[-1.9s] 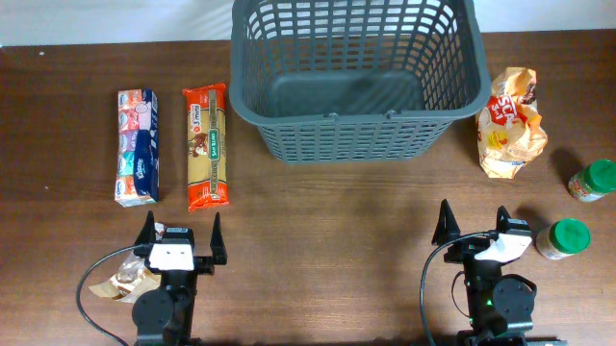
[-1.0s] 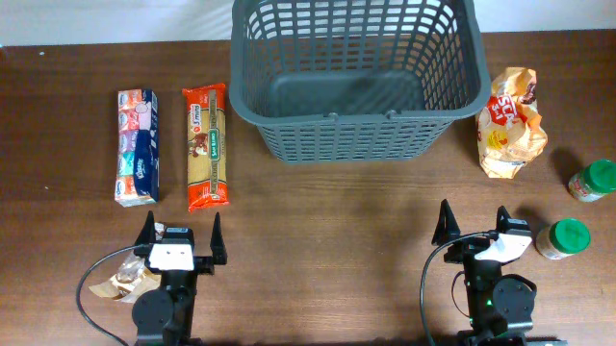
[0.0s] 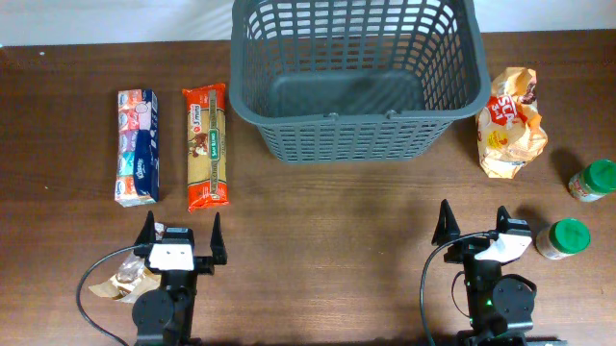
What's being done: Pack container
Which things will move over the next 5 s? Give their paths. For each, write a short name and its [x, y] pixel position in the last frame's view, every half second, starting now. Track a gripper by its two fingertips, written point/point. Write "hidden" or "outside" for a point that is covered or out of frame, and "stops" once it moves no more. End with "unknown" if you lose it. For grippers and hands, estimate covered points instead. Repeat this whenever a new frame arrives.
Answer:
robot's left gripper: [163, 214]/[215, 215] [169, 213]/[220, 216] [179, 210]/[231, 223] [143, 156]/[209, 179] [178, 160]/[235, 190] [149, 187]/[211, 200] [149, 207]/[210, 217] [150, 213]/[211, 223] [148, 213]/[209, 223] stops
robot's right gripper: [447, 203]/[495, 208] [445, 204]/[493, 208] [436, 204]/[483, 201] [492, 182]/[563, 179] [500, 148]/[575, 147] [548, 96]/outside [578, 83]/outside [556, 77]/outside [531, 80]/[586, 83] [519, 93]/[570, 91] [508, 106]/[554, 105]

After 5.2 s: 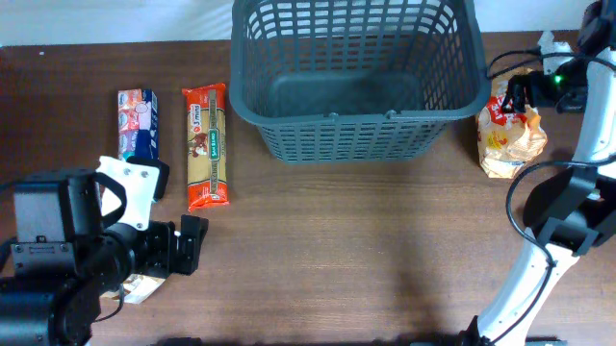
orange Nescafe coffee bag: [511, 123] [511, 123] [509, 124] [504, 126] [503, 126] [508, 117] [534, 75] [511, 56] [475, 44] [439, 31] [417, 57]
robot's right gripper: [504, 110]/[550, 109] [496, 120]/[539, 120] [490, 125]/[531, 126] [483, 132]/[522, 134] [499, 132]/[507, 133] [503, 131]/[506, 132] [534, 85]/[537, 86] [579, 29]/[583, 30] [557, 1]/outside [438, 7]/[443, 6] [411, 53]/[415, 53]

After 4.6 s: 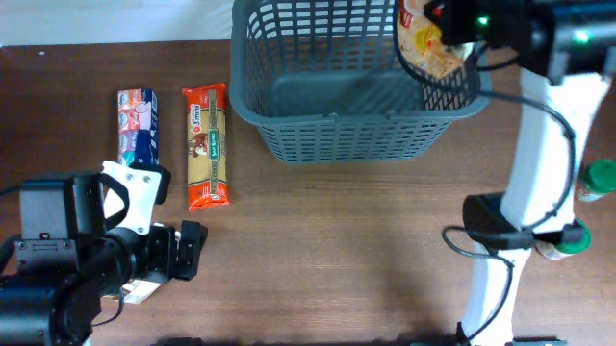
orange Nescafe coffee bag: [432, 29] [414, 64] [398, 92] [392, 98] stops
robot's right gripper: [432, 13]/[437, 12] [408, 69]/[412, 69] [392, 95]/[420, 93] [385, 93]/[429, 91] [459, 20]/[521, 21] [600, 65]/outside outside [581, 216]/[609, 266] [577, 212]/[602, 260] [569, 211]/[595, 258] [561, 216]/[589, 260]

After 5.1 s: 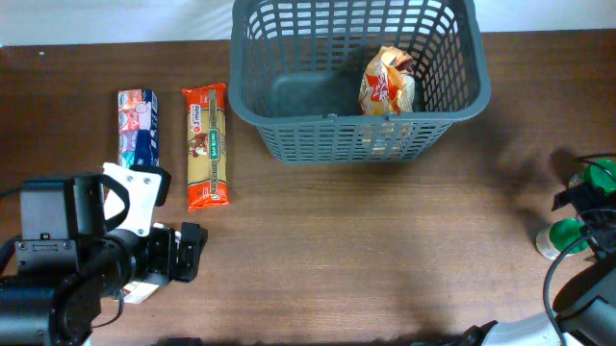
white jar with green lid: [563, 238] [563, 238] [563, 238] [563, 238] [563, 238] [563, 238] [562, 238] [558, 237] [564, 222] [605, 118] hidden
robot's right gripper: [556, 213]/[585, 256] [549, 208]/[581, 250] [555, 213]/[586, 256] [551, 215]/[582, 257] [545, 221]/[575, 262] [538, 223]/[568, 262] [536, 222]/[566, 261] [538, 229]/[559, 254] [542, 225]/[562, 248] [609, 108]/outside [424, 7]/[459, 15]

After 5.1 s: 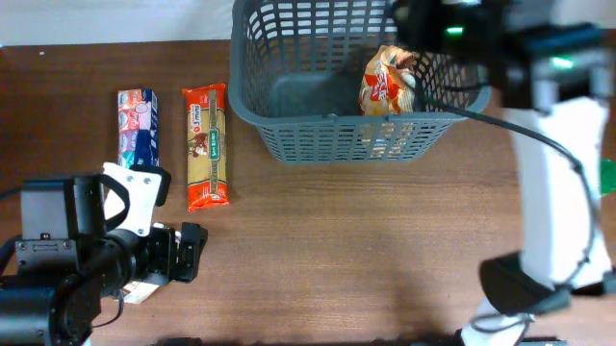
robot's right gripper: [384, 18]/[419, 23] [344, 79]/[372, 80] [337, 113]/[364, 110] [337, 136]/[363, 132] [330, 139]/[372, 132] [390, 39]/[444, 44] [600, 37]/outside outside [610, 169]/outside [585, 147]/[613, 188] [592, 142]/outside

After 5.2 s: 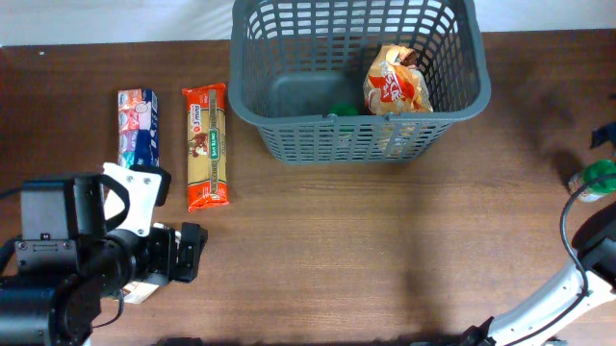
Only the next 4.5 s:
robot's right gripper: [597, 151]/outside [597, 158]/outside [584, 166]/[611, 205] [575, 172]/[603, 208] [576, 175]/[601, 205] [578, 182]/[596, 204] outside [513, 5]/[543, 21] [353, 11]/[387, 7] [342, 55]/[370, 55]

